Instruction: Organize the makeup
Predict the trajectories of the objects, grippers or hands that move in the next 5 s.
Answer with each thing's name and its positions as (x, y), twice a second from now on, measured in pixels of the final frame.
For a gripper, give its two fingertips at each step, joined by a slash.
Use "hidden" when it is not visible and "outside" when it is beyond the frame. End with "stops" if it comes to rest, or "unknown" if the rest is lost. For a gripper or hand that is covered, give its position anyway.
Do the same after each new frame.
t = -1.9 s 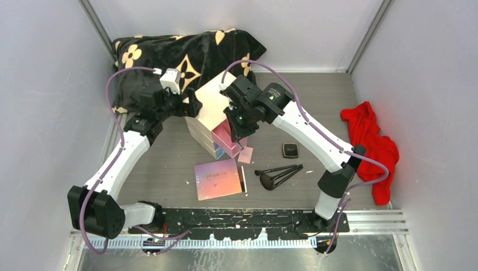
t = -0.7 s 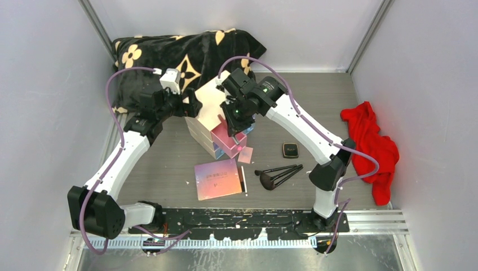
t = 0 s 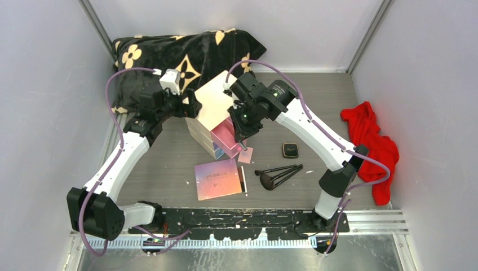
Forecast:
robot's right gripper: (237, 141)/(239, 140) (235, 139)/(237, 138) (234, 141)/(237, 140) (229, 138)/(237, 135) (238, 132)/(245, 129) (266, 133)/(281, 128) (267, 175)/(279, 172) (249, 176)/(259, 173) (243, 183)/(253, 181) (241, 183)/(250, 181) (241, 186)/(250, 184)

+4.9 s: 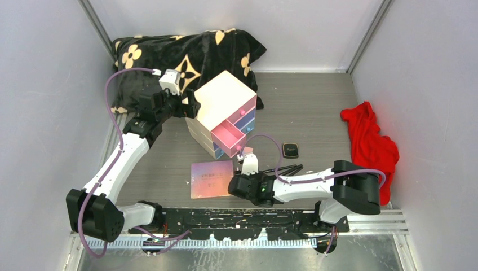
robot's right gripper: (240, 186)/(250, 183) (241, 187)/(250, 184) (236, 187)/(245, 185) (238, 188)/(247, 185) (237, 187)/(241, 185) (238, 187)/(241, 186) (238, 187)/(239, 187) (242, 191)/(244, 190) (238, 171)/(241, 169) (242, 147)/(244, 146) (236, 144)/(238, 142)

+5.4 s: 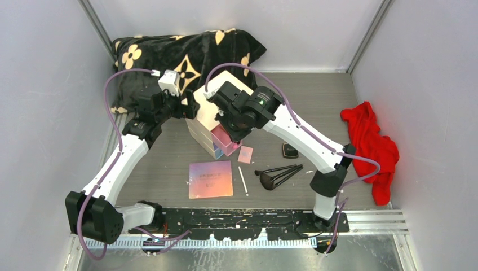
robot's right gripper: (234, 139)/(236, 138) (234, 137)/(236, 135) (228, 135)/(235, 130) (251, 131)/(262, 124) (265, 164)/(275, 159) (252, 182)/(260, 178) (242, 183)/(250, 180) (243, 190)/(250, 187) (245, 188)/(246, 187) (257, 190)/(258, 190) (257, 175)/(258, 175)

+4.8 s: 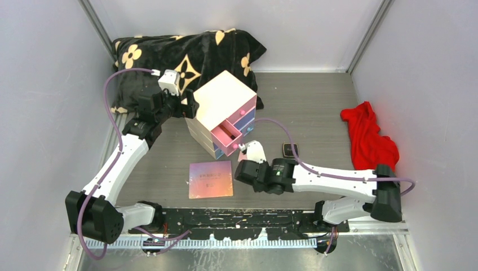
robot's right gripper: (258, 181)/(258, 181) (252, 158)/(252, 158) (245, 147)/(245, 147) (236, 147)/(237, 147) (236, 142)/(236, 141) (235, 139)/(235, 139) (230, 137)/(234, 133) (237, 130)/(242, 126) (252, 146)/(257, 142) (239, 147)/(244, 144) (235, 143)/(240, 139)

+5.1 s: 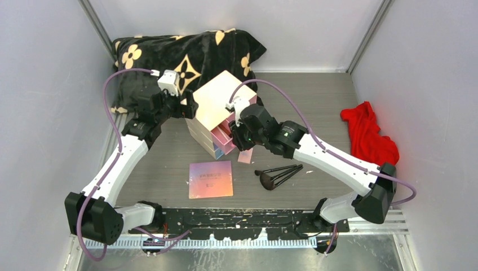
small pink drawer: (226, 135) (221, 131) (220, 130) (219, 129) stops
robot's right gripper: (234, 141)/(238, 138) (227, 131)/(232, 128) (224, 129)/(229, 124) (227, 133)/(232, 129) (220, 133)/(226, 129) (219, 130)/(224, 126) (237, 141)/(249, 132) (240, 140)/(251, 131) (234, 140)/(243, 132) (233, 134)/(238, 130) (234, 132)/(237, 130)

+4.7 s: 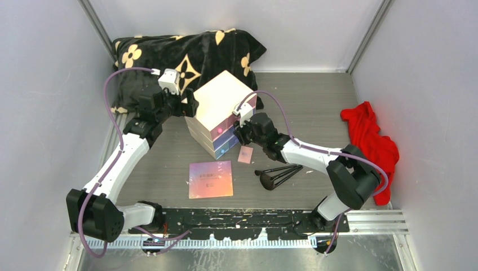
wide blue drawer: (231, 130) (231, 130) (231, 130) (231, 130) (231, 130) (231, 130) (233, 131) (236, 133) (241, 137) (244, 139) (244, 139)
robot's right gripper: (234, 133)/(237, 130) (235, 132)/(237, 130) (243, 136)/(243, 136) (237, 138)/(245, 131) (231, 133)/(239, 126) (233, 131)/(236, 129) (236, 133)/(239, 131) (242, 138)/(245, 136) (250, 145)/(253, 142) (255, 148)/(258, 146) (257, 151)/(266, 145)

